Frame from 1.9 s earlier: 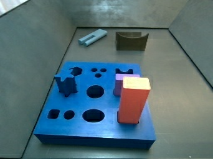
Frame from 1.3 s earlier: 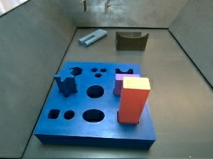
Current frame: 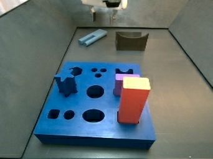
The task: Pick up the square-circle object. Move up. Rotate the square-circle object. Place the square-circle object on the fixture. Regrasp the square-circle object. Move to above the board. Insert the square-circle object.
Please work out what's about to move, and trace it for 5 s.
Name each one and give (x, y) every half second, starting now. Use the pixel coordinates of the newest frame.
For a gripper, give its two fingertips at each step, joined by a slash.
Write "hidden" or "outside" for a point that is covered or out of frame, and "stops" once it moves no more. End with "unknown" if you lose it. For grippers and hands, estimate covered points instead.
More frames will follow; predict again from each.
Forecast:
light blue square-circle peg: (94, 37) (94, 37) (94, 37) (94, 37) (94, 37) (93, 37) (93, 37) (93, 37) (93, 33) (92, 28) (90, 23)
gripper: (111, 25)/(96, 22) (110, 30)/(96, 26) (109, 33)/(95, 29) (106, 36)/(93, 32) (106, 39)/(93, 35) (105, 39)/(92, 35) (102, 38)/(96, 36) (102, 38)/(97, 36) (102, 34)/(97, 32) (102, 27)/(96, 26) (100, 24)/(94, 22)

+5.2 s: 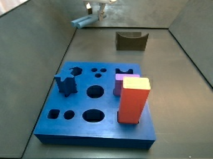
light blue square-circle peg: (89, 21) (88, 20) (87, 19) (87, 18) (88, 17) (90, 17) (92, 16) (94, 16) (95, 19) (95, 26) (95, 31)
gripper: (100, 21)/(93, 20) (98, 22)/(94, 20) (97, 22)/(95, 20) (95, 22)/(97, 20) (94, 22)/(98, 20) (93, 22)/(99, 20) (92, 22)/(100, 20) (92, 21)/(100, 20) (91, 24)/(100, 23) (92, 31)/(100, 31) (92, 36)/(100, 36)

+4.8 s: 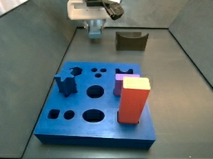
light blue square-circle peg: (95, 30) (95, 33) (95, 36) stops
gripper: (92, 34)/(100, 34) (92, 38)/(100, 38) (89, 40)/(104, 40) (88, 34)/(105, 33) (87, 25)/(106, 23) (86, 23)/(105, 21) (88, 25)/(103, 20) (90, 26)/(101, 20) (93, 26)/(98, 20) (97, 26)/(95, 20) (100, 26)/(92, 20)

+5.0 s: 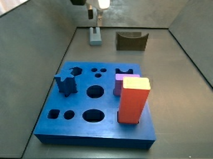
light blue square-circle peg: (96, 36) (96, 36) (96, 36) (96, 36) (96, 36) (96, 36) (96, 35) (96, 33) (95, 29) (95, 21) (95, 13)
gripper: (100, 26)/(92, 20) (103, 25)/(89, 21) (105, 24)/(88, 22) (105, 23)/(87, 23) (105, 27)/(86, 27) (104, 34)/(87, 34) (104, 39)/(87, 38) (100, 41)/(92, 41) (100, 33)/(92, 33) (100, 26)/(92, 26) (100, 17)/(92, 17)

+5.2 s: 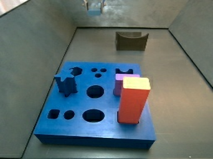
light blue square-circle peg: (95, 9) (95, 2) (100, 0) (108, 1) (117, 2) (126, 2) (130, 5) (134, 7) (133, 16) (133, 25) (132, 35)
gripper: (100, 13)/(91, 13) (100, 1)/(90, 2) (106, 1)/(96, 2) (114, 3)/(104, 4) (123, 4)/(112, 5) (131, 6)/(120, 7) (138, 7)/(127, 7) (143, 7)/(132, 7) (143, 7)/(131, 6) (140, 23)/(129, 23) (145, 33)/(123, 33)

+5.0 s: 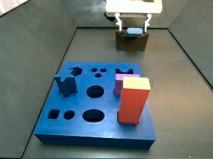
gripper: (145, 33)/(123, 33) (149, 18)/(125, 17) (149, 4)/(124, 3) (135, 4)/(110, 4) (120, 10)/(95, 10) (115, 34)/(94, 30) (113, 37)/(96, 29) (111, 39)/(99, 26) (110, 39)/(103, 22) (106, 39)/(106, 17) (104, 38)/(107, 16)

